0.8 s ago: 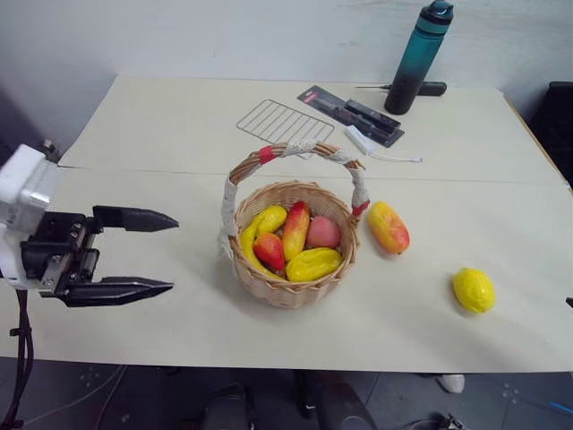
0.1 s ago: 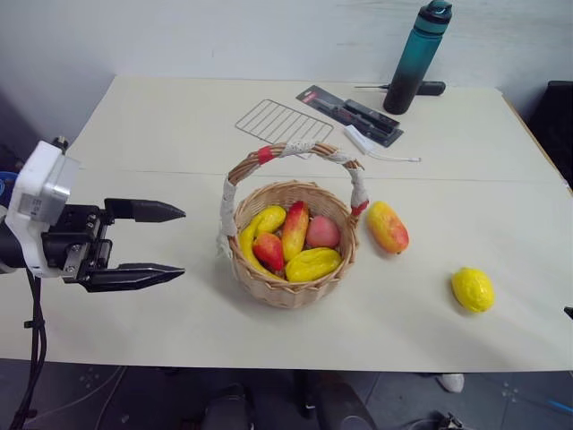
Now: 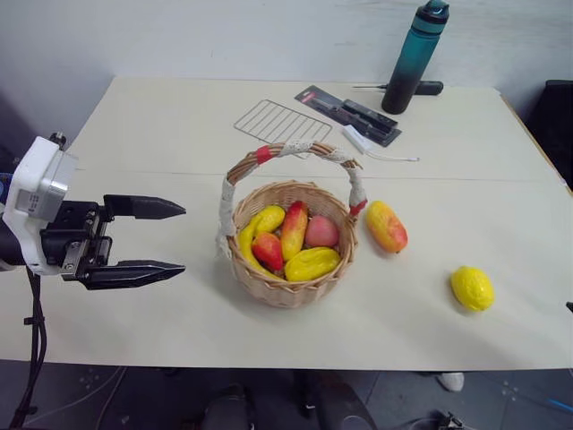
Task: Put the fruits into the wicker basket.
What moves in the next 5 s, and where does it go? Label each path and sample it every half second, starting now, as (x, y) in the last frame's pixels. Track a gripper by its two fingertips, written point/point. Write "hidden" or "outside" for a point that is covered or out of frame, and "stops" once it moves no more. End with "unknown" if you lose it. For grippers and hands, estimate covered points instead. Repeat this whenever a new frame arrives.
yellow-red mango: (388, 227) (388, 227) (387, 225) (402, 232) (374, 238) (313, 228) (290, 223) (285, 224) (282, 225) (284, 224) (289, 222)
yellow lemon: (473, 289) (473, 289) (473, 289) (473, 289) (464, 285) (473, 290) (476, 291) (469, 285) (461, 278) (401, 271) (306, 265)
left gripper: (186, 211)/(185, 268) (229, 208)/(228, 272) (253, 203)/(252, 270) (247, 197)/(248, 261) (246, 198)/(245, 261) (246, 194)/(244, 258) (253, 194)/(248, 259) (260, 197)/(253, 263) (262, 197)/(257, 264) (260, 185)/(259, 251) (257, 164)/(260, 228)
right gripper: (571, 278)/(566, 305) (475, 237)/(454, 258) (409, 213)/(380, 230) (414, 222)/(387, 240) (381, 224)/(362, 258) (358, 211)/(343, 254) (447, 245)/(425, 278) (498, 274)/(467, 295) (470, 268)/(441, 288) (409, 243)/(386, 269) (325, 205)/(312, 244)

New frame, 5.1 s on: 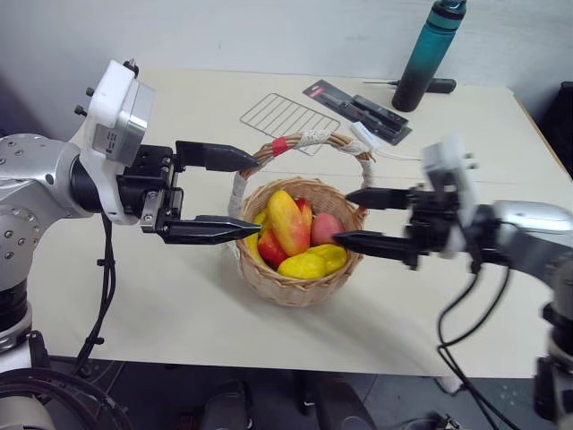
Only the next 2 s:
yellow-red mango: (288, 223) (291, 213) (294, 203) (371, 195) (449, 192)
yellow lemon: (302, 269) (299, 254) (297, 239) (359, 226) (424, 217)
wicker basket: (301, 226) (304, 216) (307, 206) (386, 202) (467, 201)
left gripper: (260, 163)/(261, 228) (270, 161)/(269, 228) (280, 158)/(277, 229) (277, 160)/(272, 229) (271, 160)/(265, 226)
right gripper: (345, 197)/(332, 236) (352, 191)/(342, 215) (359, 185)/(351, 193) (443, 188)/(431, 192) (527, 198)/(501, 204)

